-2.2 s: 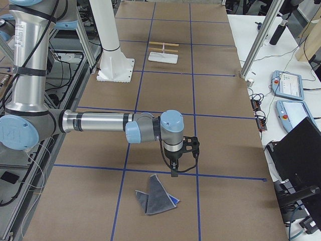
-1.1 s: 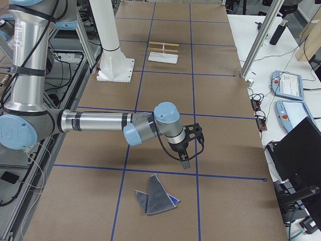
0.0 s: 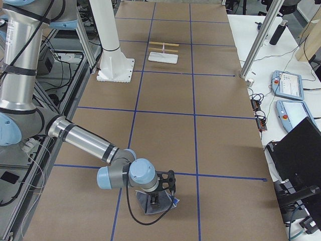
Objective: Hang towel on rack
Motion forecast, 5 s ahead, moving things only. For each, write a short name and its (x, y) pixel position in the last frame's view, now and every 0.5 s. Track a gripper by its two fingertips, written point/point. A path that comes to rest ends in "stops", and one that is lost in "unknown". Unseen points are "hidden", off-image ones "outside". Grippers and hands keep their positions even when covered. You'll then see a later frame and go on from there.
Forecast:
grey and blue towel: (157, 197) (157, 197) (157, 197) (157, 197) (157, 197) (161, 195) (168, 191) (192, 179) (203, 140) (210, 96) (206, 71)
robot's left gripper: outside outside outside outside outside outside outside outside outside outside (197, 2)/(199, 2)
robot's right gripper: (158, 182)/(159, 201) (144, 196)/(144, 216) (148, 197)/(148, 216) (148, 200)/(147, 218) (147, 201)/(146, 217) (153, 206)/(153, 210) (163, 201)/(163, 201) (190, 175)/(190, 176) (212, 131)/(212, 132) (209, 89)/(209, 89) (204, 63)/(204, 64)

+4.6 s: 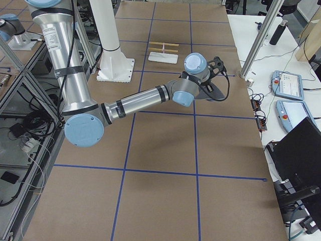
grey and blue towel: (209, 92) (205, 68) (201, 58) (197, 50) (193, 43) (192, 43) (191, 43) (192, 43) (190, 42) (180, 43) (170, 43)
robot's left gripper: outside (197, 4)/(200, 3) (195, 22)/(200, 20) (195, 30)/(204, 26) (189, 36)/(199, 32) (188, 38)/(197, 34) (192, 36)/(193, 36) (193, 36)/(193, 36) (191, 34)/(192, 33) (180, 32)/(180, 32) (170, 35)/(170, 35)
robot's right gripper: (208, 85)/(209, 85) (204, 61)/(204, 61) (195, 43)/(195, 44) (191, 35)/(191, 36) (191, 35)/(191, 35) (191, 35)/(191, 35) (190, 36)/(190, 37) (186, 34)/(188, 40) (187, 40)/(188, 51) (194, 54)/(197, 64) (200, 67)/(205, 76)

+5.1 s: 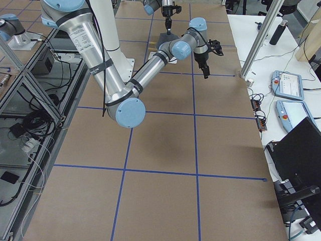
robot's left gripper: (169, 36)/(169, 36) (170, 39)/(170, 39) (171, 40)/(171, 40) (177, 37)/(177, 37) (185, 27)/(184, 30) (192, 12)/(189, 16) outside outside outside outside outside
robot's right gripper: (201, 69)/(206, 78) (202, 74)/(208, 84) (203, 77)/(209, 87) (204, 82)/(209, 92) (203, 102)/(207, 113) (192, 127)/(196, 140) (183, 143)/(187, 158) (170, 155)/(173, 172) (169, 156)/(171, 173) (170, 156)/(173, 172) (171, 154)/(173, 171)

